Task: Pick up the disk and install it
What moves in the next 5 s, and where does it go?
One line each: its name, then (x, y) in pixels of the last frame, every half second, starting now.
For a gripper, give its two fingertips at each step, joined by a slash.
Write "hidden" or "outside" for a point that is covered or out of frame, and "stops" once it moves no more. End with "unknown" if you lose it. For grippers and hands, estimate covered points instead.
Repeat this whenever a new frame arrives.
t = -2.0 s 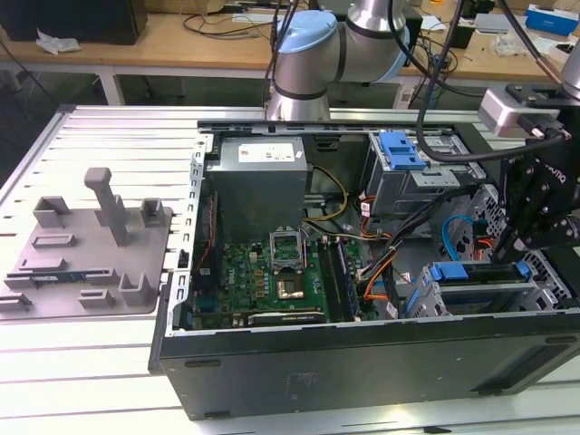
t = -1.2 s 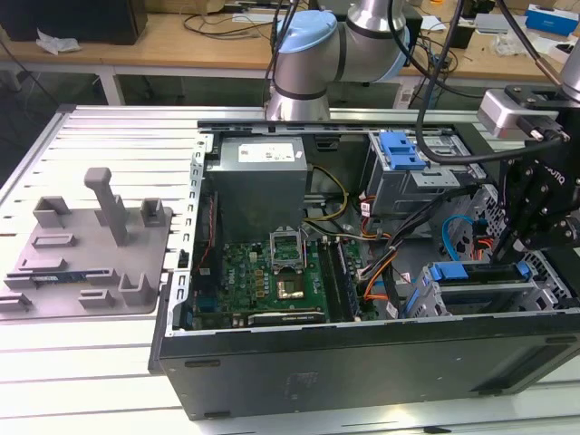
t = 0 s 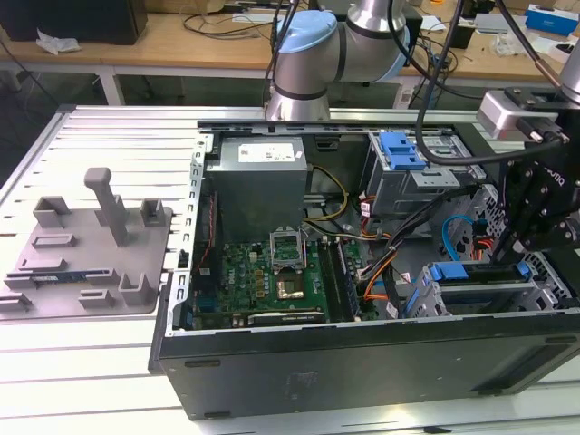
gripper: (504, 256)/(507, 260) (503, 257)/(506, 261) (503, 258)/(506, 262) (502, 258)/(505, 263) (502, 259)/(504, 264) (505, 239)/(517, 257) (505, 239)/(517, 256) (505, 238)/(517, 255) (505, 237)/(517, 254) (505, 236)/(517, 253) (502, 230)/(514, 245)

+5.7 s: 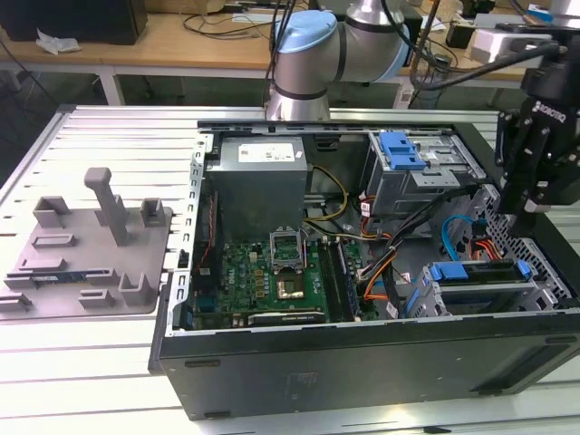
gripper: (502, 214)/(516, 228) (490, 211)/(503, 225) (484, 216)/(496, 229) (481, 216)/(493, 230) (477, 218)/(489, 231) (478, 221)/(487, 232) (478, 223)/(485, 232) stops

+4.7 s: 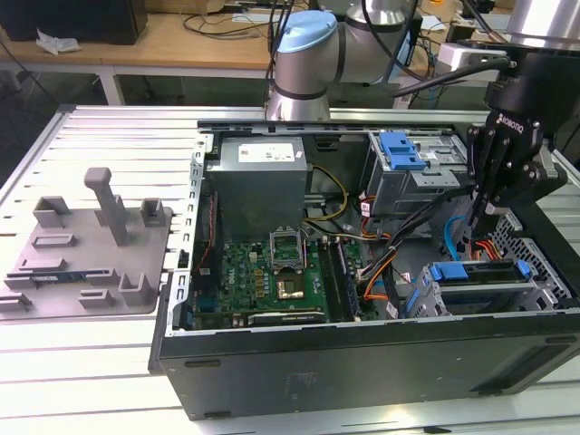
gripper: (478, 227)/(481, 230) (479, 229)/(482, 233) (483, 235)/(486, 239) (485, 237)/(487, 241) (485, 242)/(487, 246) (482, 243)/(485, 247) (482, 244)/(484, 249) (482, 246)/(484, 251) stops

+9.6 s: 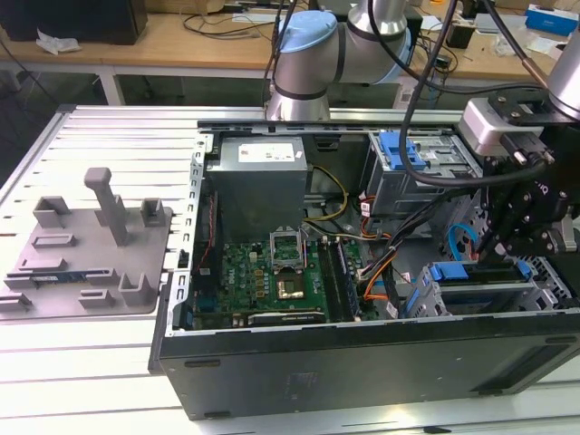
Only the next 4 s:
gripper: (486, 255)/(488, 259) (486, 255)/(489, 260) (486, 257)/(489, 262) (485, 259)/(487, 264) (482, 263)/(484, 267) (487, 248)/(494, 261) (495, 232)/(504, 247) (502, 215)/(511, 229) (507, 221)/(507, 222)

